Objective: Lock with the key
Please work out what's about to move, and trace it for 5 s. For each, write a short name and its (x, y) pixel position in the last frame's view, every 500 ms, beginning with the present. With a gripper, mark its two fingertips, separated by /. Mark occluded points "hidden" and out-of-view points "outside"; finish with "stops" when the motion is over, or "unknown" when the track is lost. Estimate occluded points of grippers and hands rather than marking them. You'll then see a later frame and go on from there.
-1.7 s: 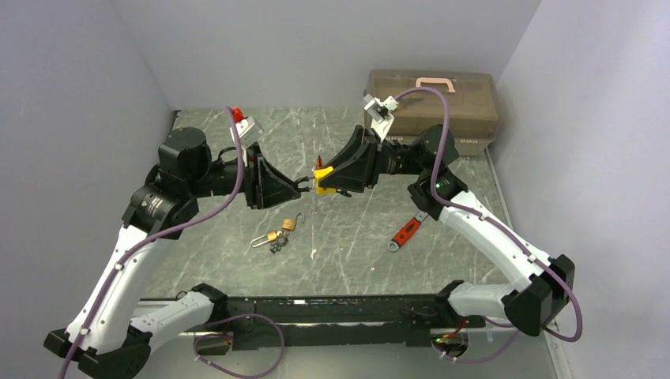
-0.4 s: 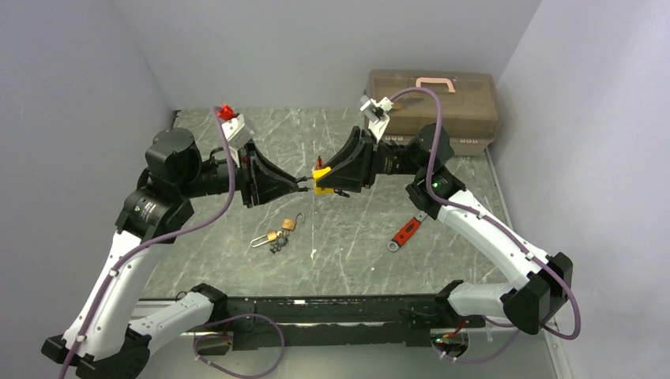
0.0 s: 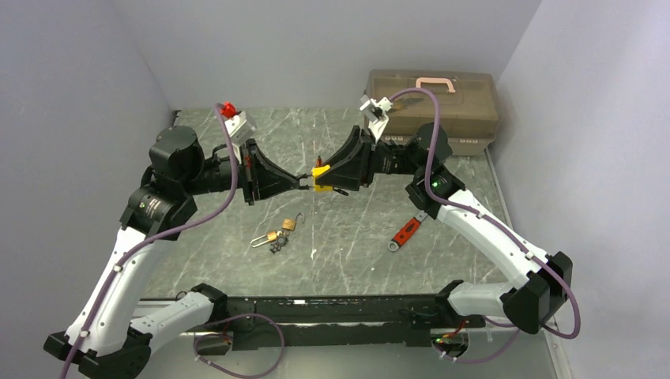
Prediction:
yellow padlock: (318, 179) (318, 177) (318, 175) (317, 171) (315, 169) (316, 171) (307, 167) (317, 176) (346, 198) (351, 202) hidden
silver keys on a ring: hidden hidden hidden hidden (333, 174) (332, 176) (339, 173) (355, 180) (372, 197) (372, 208) hidden
robot's left gripper: (300, 182)/(300, 182) (307, 181)/(307, 181) (308, 177)/(308, 177) (302, 172)/(302, 172) (301, 167)/(301, 167) (302, 169)/(302, 169) (298, 170)/(298, 170) (297, 166)/(297, 166) (339, 195)/(339, 195) (344, 191)/(354, 189) (288, 171)/(313, 168)
robot's right gripper: (315, 179)/(313, 172) (312, 179)/(311, 172) (311, 176)/(312, 168) (325, 180)/(327, 167) (337, 177)/(336, 166) (328, 179)/(328, 175) (331, 177)/(331, 177) (354, 174)/(354, 173) (373, 194)/(374, 194) (369, 198)/(381, 202) (328, 202)/(351, 200)

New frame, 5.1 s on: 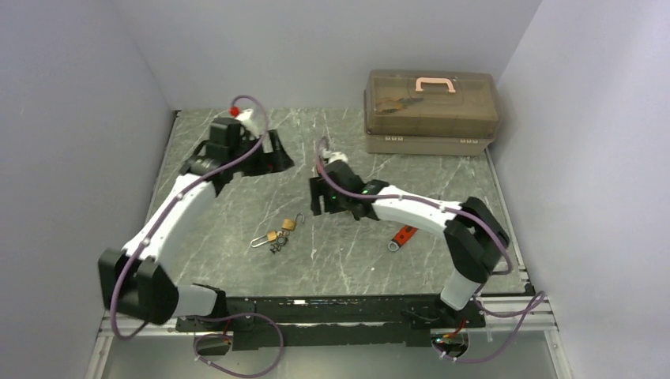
wide brass padlock: (290, 223) hidden hidden hidden hidden (310, 196) (304, 189) (303, 185) (301, 179) (299, 178) (299, 184)
small silver key: (286, 233) (286, 233) hidden hidden hidden hidden hidden hidden hidden hidden (297, 176)
robot's left gripper: (268, 168)/(294, 164) (228, 190)/(257, 184) (225, 194)/(253, 188) (232, 198)/(258, 192) (240, 200)/(262, 194) (269, 208)/(286, 205) (291, 198)/(303, 198) (298, 200)/(310, 203) (299, 192)/(308, 194) (303, 191)/(303, 192) (295, 184)/(295, 184)
robot's right gripper: (313, 207)/(336, 202) (289, 228)/(305, 217) (280, 230)/(290, 218) (285, 230)/(294, 220) (294, 225)/(301, 219) (303, 190)/(310, 190) (300, 183)/(306, 186) (299, 173)/(305, 179) (298, 168)/(302, 175) (297, 167)/(301, 174) (309, 157)/(322, 170)

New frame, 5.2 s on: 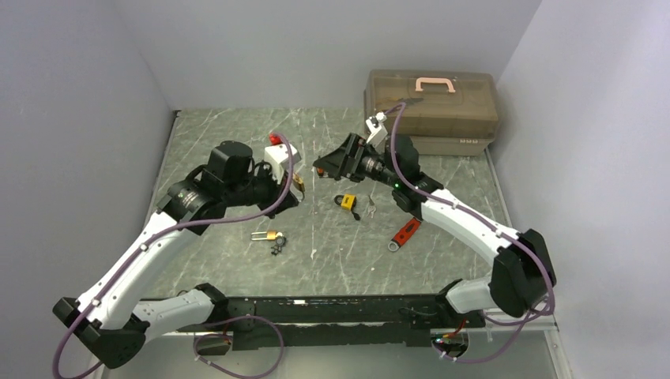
wide brass padlock: (299, 186) (306, 213) (313, 227) (315, 236) (316, 239) (318, 241) (319, 243) (319, 245) (321, 205) (325, 157) (326, 140)
small silver key: (297, 176) (304, 201) (311, 213) (312, 222) (313, 225) (315, 227) (317, 227) hidden hidden hidden (339, 132)
robot's left gripper: (297, 201)/(297, 201) (302, 230)/(302, 230) (307, 244)/(307, 244) (308, 250)/(308, 250) (309, 254)/(309, 254) (313, 255)/(313, 255) (314, 257)/(314, 257) (310, 255)/(310, 256) (300, 191)/(309, 216) (297, 159)/(314, 189) (290, 142)/(312, 167)
robot's right gripper: (314, 163)/(329, 167) (315, 211)/(317, 191) (320, 235)/(307, 208) (321, 238)/(310, 222) (325, 246)/(308, 225) (327, 251)/(306, 227) (325, 250)/(310, 233) (322, 243)/(321, 242) (328, 189)/(327, 188) (332, 146)/(331, 145) (333, 134)/(333, 134)

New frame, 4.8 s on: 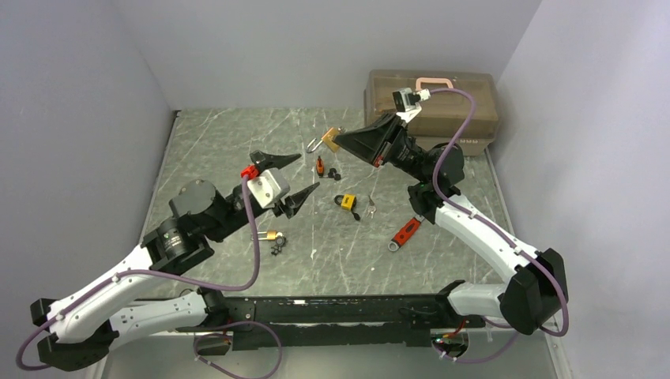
wide brass padlock: (328, 140) (325, 140) (323, 142) (323, 150) (319, 168) (327, 196) (329, 197) (328, 195) stops
small silver key: (340, 132) (338, 132) (336, 133) (336, 141) (334, 161) (343, 192) hidden hidden hidden hidden hidden
robot's left gripper: (301, 155)/(319, 181) (297, 142)/(313, 160) (308, 150)/(312, 154) (314, 155)/(314, 155) (304, 173)/(304, 173) (312, 197)/(312, 197) (314, 198)/(314, 198) (312, 193)/(314, 201) (311, 193)/(313, 197) (313, 193)/(313, 193) (315, 191)/(315, 191)
robot's right gripper: (334, 135)/(333, 135) (330, 137)/(329, 137) (328, 138)/(327, 138) (333, 144)/(332, 143) (331, 184)/(334, 163) (337, 209)/(332, 184) (327, 204)/(325, 198) (327, 195)/(326, 192) stops

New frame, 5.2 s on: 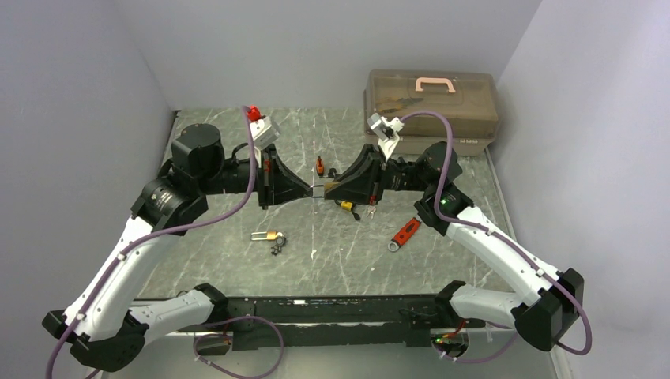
wide brass padlock: (327, 191) (326, 191) (325, 190) (323, 188) (321, 183) (321, 178) (320, 181) (319, 180) stops
robot's left gripper: (315, 192)/(315, 192) (317, 194)/(317, 194) (317, 192)/(317, 192) (319, 190)/(319, 190) (318, 180)/(318, 180) (311, 172)/(319, 181) (307, 173)/(311, 178) (310, 177)/(311, 179) stops
robot's right gripper: (323, 193)/(323, 190) (321, 194)/(320, 190) (319, 193)/(318, 190) (317, 193)/(316, 189) (314, 187)/(314, 184) (317, 182)/(318, 179) (317, 185)/(318, 181) (318, 185)/(318, 182) (312, 182)/(313, 179) stops

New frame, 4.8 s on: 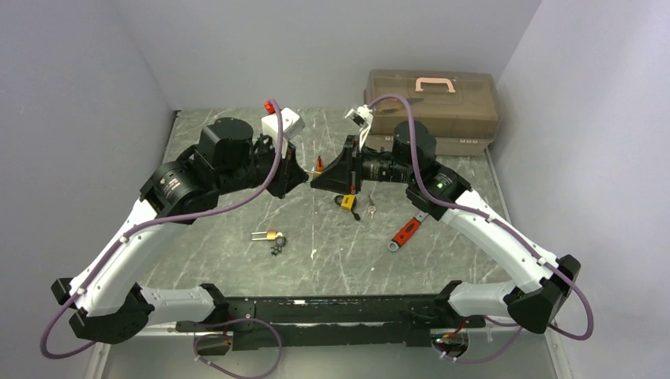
wide brass padlock: (317, 176) (317, 176) (314, 175) (312, 183) (314, 186) (315, 184) (315, 182) (305, 175) (294, 180) (296, 197) (294, 207)
small silver key: hidden hidden hidden hidden hidden hidden (328, 186) (325, 186) (325, 184) (316, 203) (312, 205)
robot's left gripper: (311, 177)/(312, 178) (312, 178)/(313, 179) (312, 175)/(313, 176) (308, 179)/(308, 179) (309, 180)/(309, 181) (312, 177)/(313, 178) (310, 175)/(311, 176) (299, 167)/(299, 168) (289, 175)/(290, 175) (293, 192)/(294, 192) (291, 203)/(292, 202)
robot's right gripper: (309, 182)/(310, 180) (309, 182)/(310, 180) (304, 181)/(306, 178) (325, 184)/(333, 172) (338, 182)/(334, 167) (328, 189)/(326, 182) (326, 186)/(326, 186) (327, 189)/(327, 188) (329, 187)/(329, 187) (318, 205)/(319, 205) (313, 207)/(313, 207)

